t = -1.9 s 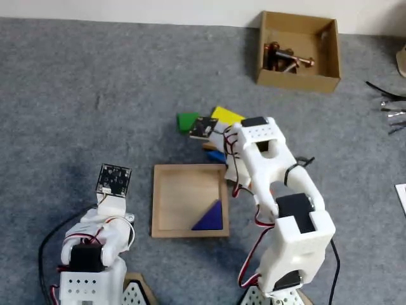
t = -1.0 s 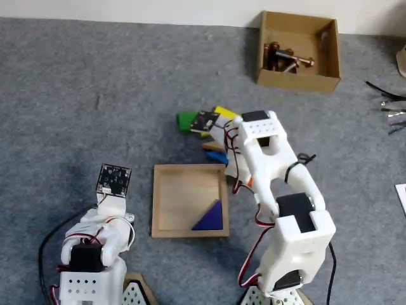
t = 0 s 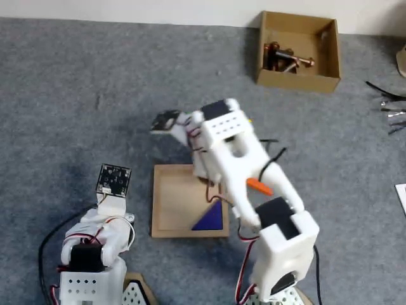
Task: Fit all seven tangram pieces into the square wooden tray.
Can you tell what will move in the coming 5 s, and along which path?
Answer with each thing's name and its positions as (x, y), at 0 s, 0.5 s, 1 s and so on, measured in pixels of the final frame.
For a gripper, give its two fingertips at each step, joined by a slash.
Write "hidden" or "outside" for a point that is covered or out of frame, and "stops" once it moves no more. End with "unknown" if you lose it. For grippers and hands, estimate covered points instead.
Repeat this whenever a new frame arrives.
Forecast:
right gripper: (213, 176)/(218, 156) (192, 183)/(193, 163) (189, 189)/(190, 168) (189, 191)/(190, 169) (187, 194)/(187, 169) (185, 200)/(184, 172) (188, 199)/(187, 171) (192, 197)/(192, 169) (198, 184)/(202, 158) (234, 152)/(247, 131) (249, 151)/(264, 131)

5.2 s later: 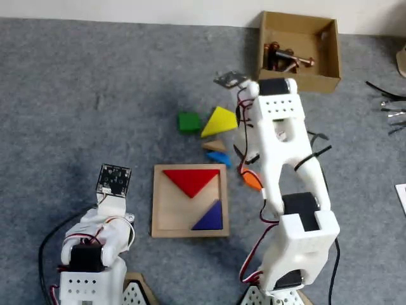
orange parallelogram: (256, 180) (256, 180) (256, 180) (256, 180) (256, 180) (256, 180) hidden (251, 183) (251, 178) (254, 165) (248, 165)
right gripper: (249, 159)/(264, 138) (249, 159)/(264, 139) (250, 166)/(263, 144) (250, 173)/(263, 150) (251, 177)/(262, 154) (252, 179)/(262, 154) (250, 187)/(257, 165) (249, 190)/(254, 173) (248, 185)/(254, 171) (249, 170)/(256, 157) (241, 167)/(252, 157)

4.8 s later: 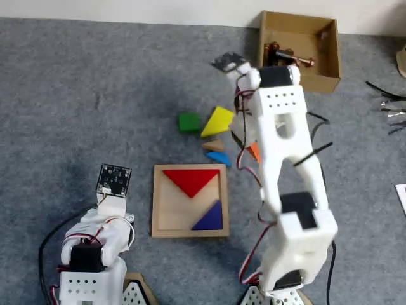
orange parallelogram: (257, 151) (235, 185) (220, 189) (212, 187) (212, 187) (211, 187) (211, 186) hidden hidden hidden hidden
right gripper: (250, 154)/(259, 143) (228, 187)/(240, 179) (213, 192)/(226, 186) (205, 191)/(219, 187) (205, 191)/(219, 187) (205, 191)/(219, 186) (204, 192)/(218, 185) (201, 199)/(210, 188) (201, 202)/(207, 189) (202, 203)/(204, 189) (202, 205)/(200, 191)

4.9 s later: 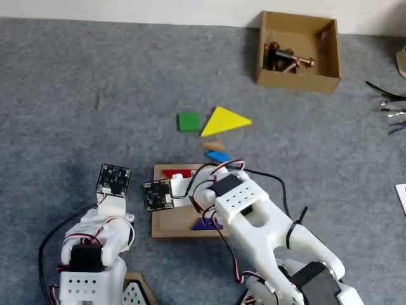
right gripper: (203, 203)/(202, 189) (197, 211)/(193, 197) (200, 212)/(196, 196) (196, 202)/(204, 189) (196, 202)/(205, 191) (199, 208)/(206, 198) (200, 212)/(206, 203) (200, 236)/(206, 229) (202, 231)/(207, 225) (204, 226)/(209, 220) (205, 228)/(210, 223)

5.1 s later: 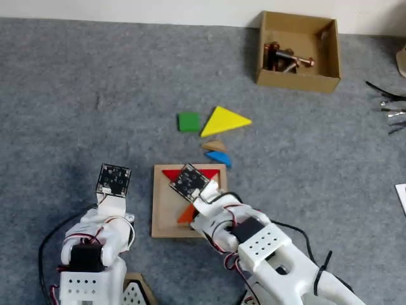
orange parallelogram: (195, 209) (195, 209) (195, 209) (195, 209) (195, 208) (204, 201) (205, 200) (206, 198) (207, 197) (207, 196) (208, 194)
right gripper: (205, 229)/(210, 223) (210, 225)/(215, 219) (214, 221)/(219, 216) (207, 226)/(212, 221) (204, 229)/(209, 224) (214, 222)/(219, 217) (218, 215)/(223, 210) (221, 208)/(226, 203) (220, 203)/(225, 199) (214, 202)/(220, 198) (211, 199)/(217, 195)

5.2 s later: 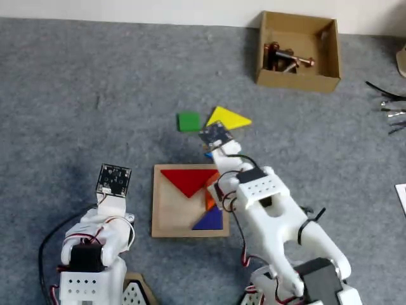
large yellow triangle: (224, 121) (224, 121) (224, 121) (224, 121) (224, 121) (224, 121) (224, 121) (226, 124) (232, 128) (240, 131) (242, 132)
right gripper: (217, 193)/(223, 189) (222, 183)/(229, 180) (230, 160)/(238, 156) (226, 132)/(238, 127) (221, 119)/(236, 112) (216, 118)/(233, 109) (216, 125)/(234, 116) (223, 124)/(239, 117) (237, 122)/(250, 116) (252, 120)/(264, 115) (241, 124)/(255, 118)

